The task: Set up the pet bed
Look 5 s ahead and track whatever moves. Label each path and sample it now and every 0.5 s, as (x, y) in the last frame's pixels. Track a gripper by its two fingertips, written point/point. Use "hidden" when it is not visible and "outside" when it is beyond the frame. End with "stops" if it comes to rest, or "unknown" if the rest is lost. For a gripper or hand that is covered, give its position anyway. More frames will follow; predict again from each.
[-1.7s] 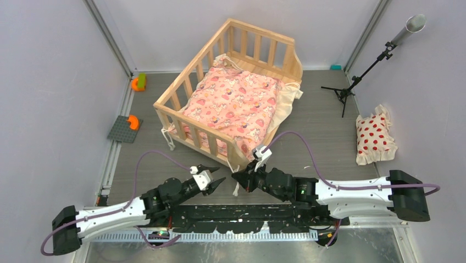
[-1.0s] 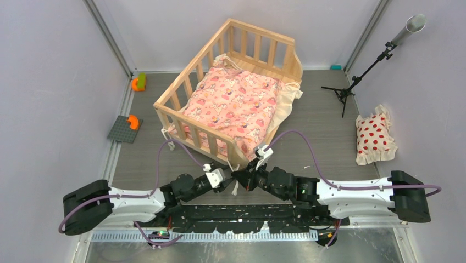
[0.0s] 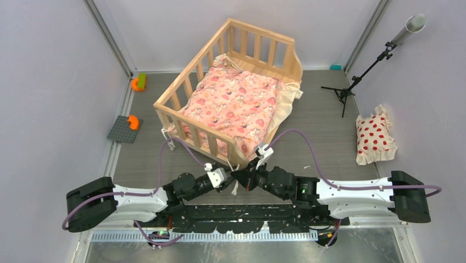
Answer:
robot's left gripper: (236, 166)/(240, 172) (238, 169)/(239, 169) (230, 164)/(231, 165) (230, 169)/(230, 169) (230, 168)/(231, 169) (230, 168)/(231, 169) (230, 168)/(231, 169) (227, 168)/(228, 169) (218, 167)/(219, 168) (207, 158)/(208, 159) (206, 159)/(207, 159)
robot's right gripper: (232, 173)/(233, 173) (232, 171)/(233, 171) (236, 172)/(239, 170) (238, 177)/(246, 171) (242, 185)/(249, 178) (236, 186)/(245, 177) (239, 179)/(242, 176) (245, 176)/(245, 176) (257, 178)/(257, 178) (259, 177)/(260, 177) (263, 176)/(267, 176)

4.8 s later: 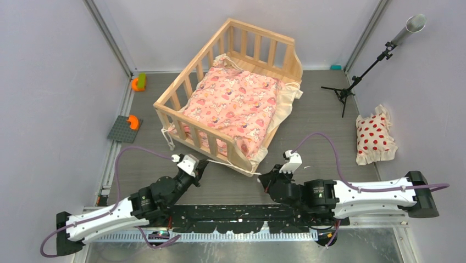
wooden slatted pet bed: (229, 98) (229, 98) (229, 98) (229, 98) (229, 98) (229, 98) (235, 110) (246, 132) (249, 127) (248, 117) (247, 116)
pink patterned mattress with ties: (234, 108) (234, 108) (234, 108) (234, 108) (234, 108) (234, 108) (235, 121) (237, 146) (239, 139) (238, 129) (237, 129)
robot's left gripper: (206, 159)/(207, 159) (199, 152)/(210, 159) (183, 157)/(205, 162) (163, 125)/(189, 120) (162, 126)/(187, 115) (175, 123)/(195, 111) (171, 114)/(177, 108) (160, 116)/(165, 114) (174, 88)/(178, 88) (174, 70)/(185, 71) (152, 58)/(176, 55)
robot's right gripper: (262, 176)/(262, 176) (267, 169)/(277, 168) (271, 157)/(282, 155) (272, 132)/(285, 132) (284, 104)/(299, 106) (285, 113)/(299, 114) (285, 116)/(300, 117) (292, 110)/(307, 111) (304, 99)/(328, 99) (318, 97)/(339, 99) (317, 99)/(322, 99)

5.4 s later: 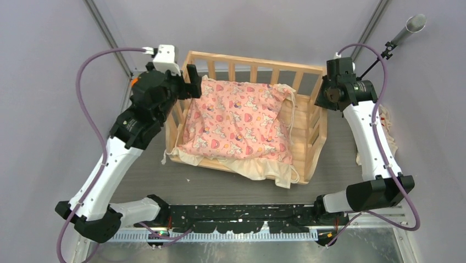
wooden slatted pet bed: (247, 117) (256, 124) (232, 114) (226, 114) (229, 116) (229, 116) (229, 116) (229, 116) (227, 118) (224, 123) (221, 122)
pink patterned mattress with ties: (235, 129) (245, 134) (223, 125) (216, 125) (216, 127) (216, 127) (216, 127) (216, 127) (214, 128) (209, 130) (208, 129)
robot's left gripper: (175, 75)/(200, 76) (173, 105)/(196, 107) (174, 111)/(196, 112) (203, 113)/(223, 116) (254, 110)/(273, 115) (229, 115)/(248, 120) (204, 130)/(224, 135) (198, 134)/(217, 139) (196, 136)/(215, 141) (207, 127)/(229, 134) (230, 117)/(248, 124)
robot's right gripper: (320, 104)/(325, 105) (334, 124)/(340, 127) (293, 108)/(299, 111) (293, 114)/(300, 119) (303, 102)/(317, 109) (298, 76)/(318, 71) (278, 83)/(288, 73) (283, 87)/(287, 82) (282, 91)/(288, 86) (279, 111)/(287, 108) (274, 115)/(283, 113)

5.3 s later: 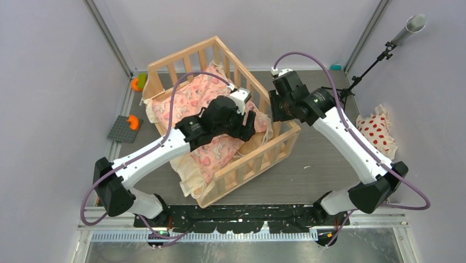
wooden slatted pet bed: (222, 121) (226, 111) stops
pink patterned mattress with ties: (208, 128) (211, 116) stops
robot's left gripper: (239, 123)/(254, 131) (244, 116)/(259, 124) (257, 117)/(269, 125) (264, 123)/(272, 129) (270, 134)/(273, 136) (269, 138)/(270, 138) (272, 126)/(272, 126) (276, 108)/(276, 109) (280, 103)/(280, 103) (282, 105)/(282, 105) (282, 126)/(283, 126)
robot's right gripper: (276, 115)/(285, 113) (281, 108)/(290, 107) (282, 97)/(291, 96) (307, 88)/(319, 88) (312, 98)/(324, 98) (317, 107)/(329, 107) (316, 117)/(326, 118) (316, 119)/(326, 122) (314, 123)/(323, 126) (314, 126)/(323, 129) (315, 128)/(324, 131)

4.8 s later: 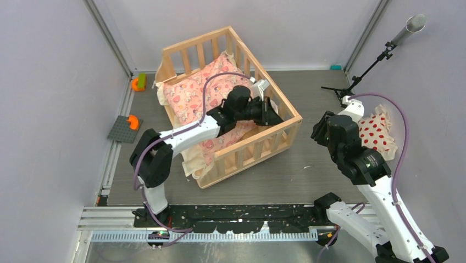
wooden slatted pet bed: (227, 108) (227, 108) (227, 108) (227, 108) (227, 108) (227, 108) (227, 108) (226, 108) (223, 107) (216, 106) (216, 106)
pink patterned mattress with ties: (213, 113) (213, 114) (213, 114) (213, 114) (213, 114) (213, 114) (213, 114) (212, 113) (210, 112) (205, 110) (205, 110)
robot's left gripper: (282, 121)/(283, 121) (283, 126)/(283, 126) (276, 126)/(284, 127) (269, 130)/(278, 131) (268, 132)/(277, 134) (271, 136)/(271, 136) (282, 122)/(283, 122) (282, 124)/(282, 124) (274, 128)/(275, 128) (266, 131)/(267, 131) (267, 131)/(268, 131)
robot's right gripper: (316, 126)/(325, 129) (314, 131)/(323, 134) (311, 133)/(321, 137) (311, 134)/(321, 137) (311, 134)/(321, 137) (311, 134)/(321, 138) (311, 135)/(319, 137) (299, 131)/(303, 133) (283, 139)/(286, 140) (276, 142)/(283, 144) (271, 138)/(277, 139)

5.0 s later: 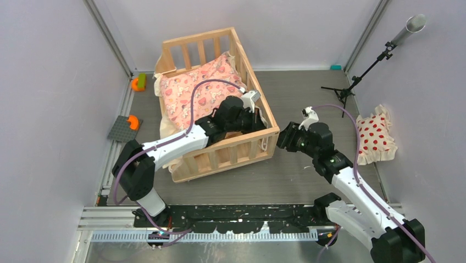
robot's right gripper: (271, 138)/(277, 139) (268, 135)/(273, 135) (266, 134)/(270, 134) (269, 135)/(273, 135) (272, 135)/(277, 135) (269, 133)/(274, 133) (270, 132)/(273, 132) (272, 135)/(277, 135) (270, 132)/(275, 131) (267, 128)/(271, 127) (268, 128)/(272, 126)

